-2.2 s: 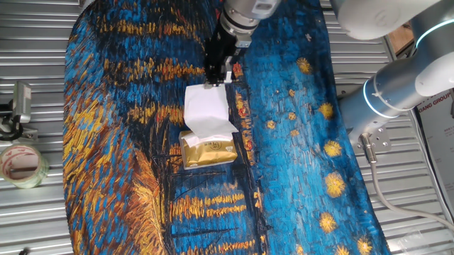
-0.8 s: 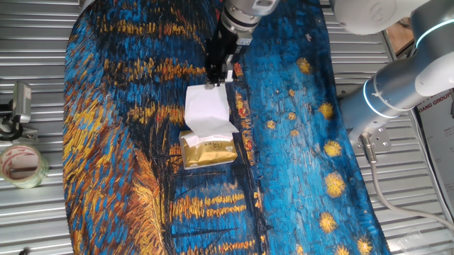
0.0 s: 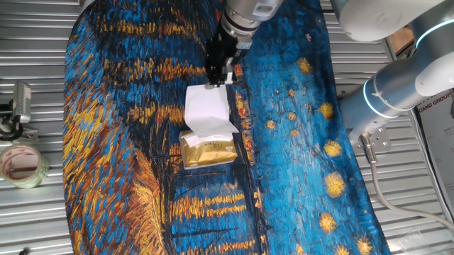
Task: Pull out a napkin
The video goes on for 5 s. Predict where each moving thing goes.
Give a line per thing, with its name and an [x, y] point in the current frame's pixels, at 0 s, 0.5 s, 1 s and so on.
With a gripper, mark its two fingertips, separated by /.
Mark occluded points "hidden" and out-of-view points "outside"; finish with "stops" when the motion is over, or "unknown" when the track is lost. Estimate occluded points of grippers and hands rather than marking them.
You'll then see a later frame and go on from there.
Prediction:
white paper napkin: [209, 112] [209, 111] [209, 111] [209, 111] [209, 110] [209, 110] [210, 107] [211, 105] [209, 90] stops
gripper: [208, 86]/[208, 86] [207, 86]/[207, 86] [209, 85]/[209, 85] [208, 85]/[208, 85] [208, 85]/[208, 85] [209, 85]/[209, 85] [209, 81]/[209, 81] [210, 76]/[210, 76] stops

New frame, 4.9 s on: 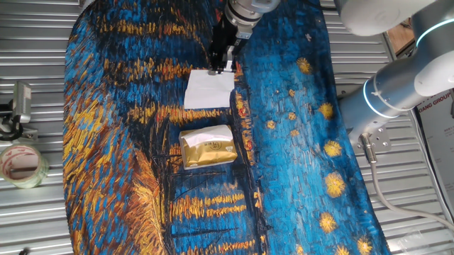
white paper napkin: [209, 89] [209, 89] [209, 89] [209, 89] [209, 89] [209, 87] [208, 84] [208, 82] [206, 80] stops
gripper: [211, 73]/[211, 73] [211, 73]/[211, 73] [211, 73]/[211, 72] [212, 76]/[211, 69] [212, 76]/[211, 69] [212, 77]/[210, 68] [213, 82]/[210, 62] [213, 82]/[210, 62] [213, 82]/[210, 62] [215, 84]/[210, 58] [213, 82]/[210, 62]

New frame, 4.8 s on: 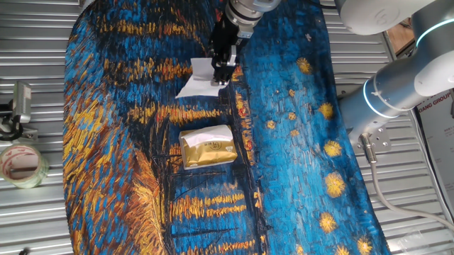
white paper napkin: [205, 78] [206, 79] [204, 84] [200, 95] [200, 104] stops
gripper: [215, 84]/[210, 58] [213, 82]/[210, 62] [213, 79]/[210, 65] [211, 73]/[211, 73] [212, 75]/[211, 70] [214, 82]/[210, 62] [213, 81]/[210, 64] [212, 76]/[211, 69] stops

